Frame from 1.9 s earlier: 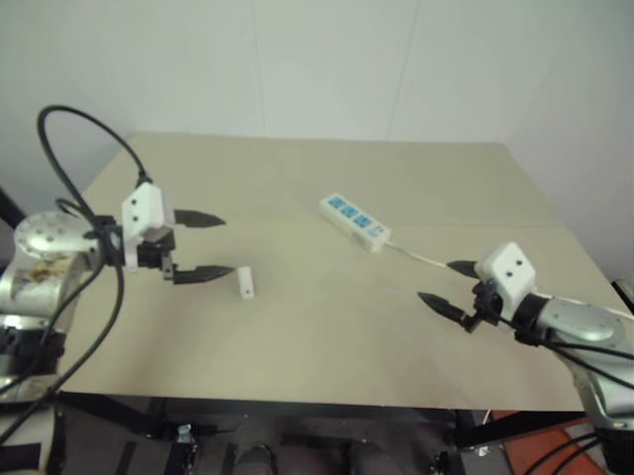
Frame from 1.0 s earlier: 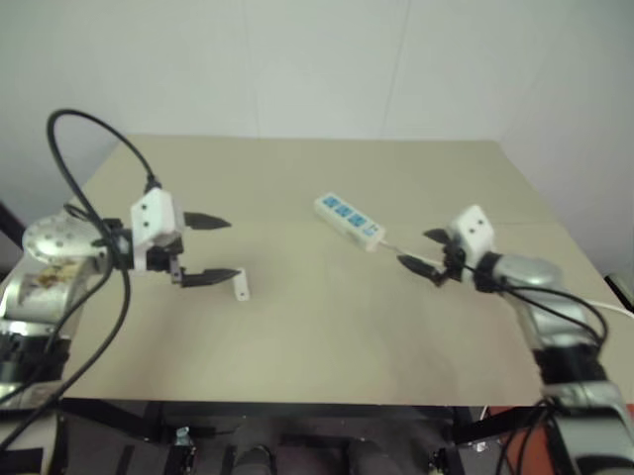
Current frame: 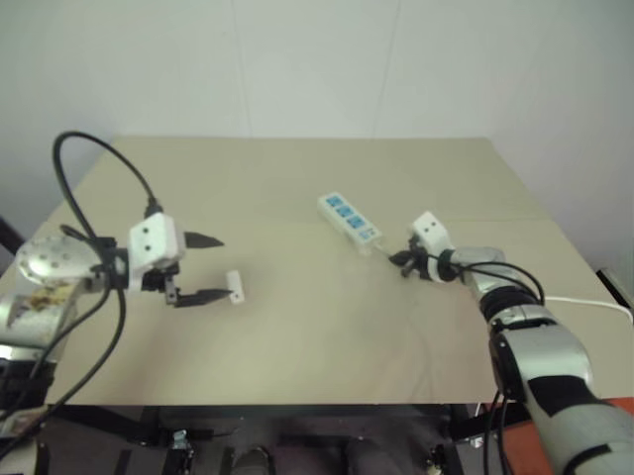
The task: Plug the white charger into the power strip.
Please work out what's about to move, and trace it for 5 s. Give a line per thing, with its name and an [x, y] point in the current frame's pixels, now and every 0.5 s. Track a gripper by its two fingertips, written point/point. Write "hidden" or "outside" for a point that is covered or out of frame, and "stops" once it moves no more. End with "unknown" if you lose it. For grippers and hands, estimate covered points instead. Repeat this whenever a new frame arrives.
white power strip with blue sockets: [350, 223] [343, 241] [342, 248] [342, 248] [340, 248] [337, 247] [334, 247] [331, 249] [335, 249] stops
left gripper: [225, 243]/[234, 291] [234, 252]/[243, 298] [240, 251]/[247, 297] [240, 249]/[247, 295] [239, 249]/[246, 295] [241, 249]/[247, 296] [260, 197]/[270, 241] [252, 227]/[246, 268] [268, 261]/[230, 284] [261, 274]/[215, 287] [257, 283]/[212, 293]
right gripper: [390, 256]/[388, 259] [383, 279]/[381, 282] [386, 270]/[366, 282] [381, 255]/[350, 269] [369, 256]/[339, 268] [361, 257]/[334, 267] [359, 257]/[332, 268] [356, 259]/[330, 270] [360, 258]/[334, 269] stops

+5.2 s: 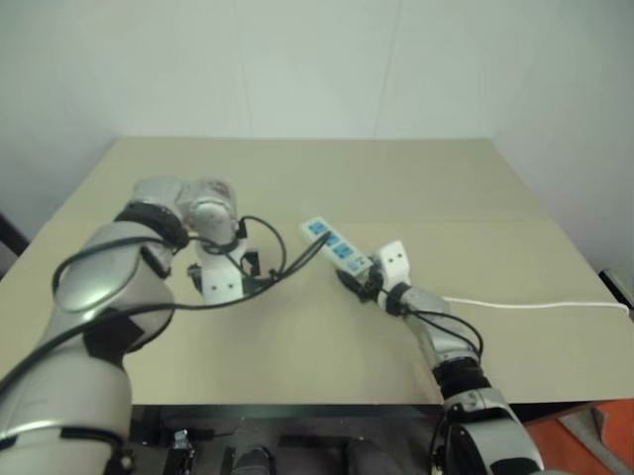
white power strip with blue sockets: [336, 248] [338, 249] [339, 249] [336, 251] [332, 253] [300, 308] [295, 314] stops
white charger: hidden hidden hidden hidden [298, 233] [290, 242] [304, 287] [305, 293] [309, 299] [314, 301] [314, 303]
left gripper: [258, 287]/[214, 296] [254, 288]/[220, 295] [250, 289]/[224, 295] [274, 261]/[261, 271] [310, 225]/[302, 241] [299, 227]/[302, 242] [315, 273]/[316, 288] [314, 278]/[316, 294] [318, 285]/[320, 299] [324, 288]/[326, 301] [325, 291]/[325, 304]
right gripper: [362, 258]/[336, 270] [363, 259]/[337, 270] [364, 259]/[338, 270] [361, 260]/[337, 273] [359, 260]/[336, 276] [337, 294]/[325, 328] [330, 298]/[321, 333] stops

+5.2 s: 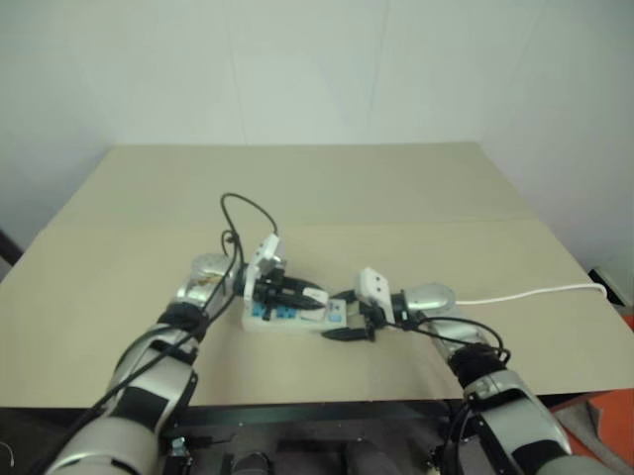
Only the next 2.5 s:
white power strip with blue sockets: [294, 315] [294, 315] [295, 315] [296, 311] [306, 307] [315, 305]
white charger: [314, 304] [310, 308] [310, 309] [311, 306] [322, 301] [332, 300]
left gripper: [325, 293]/[325, 306] [321, 296]/[322, 312] [315, 298]/[317, 322] [304, 292]/[301, 326] [251, 280]/[247, 322] [208, 285]/[205, 330]
right gripper: [329, 298]/[320, 333] [328, 298]/[319, 334] [329, 299]/[320, 334] [330, 296]/[321, 333] [368, 290]/[362, 329] [417, 293]/[415, 337]

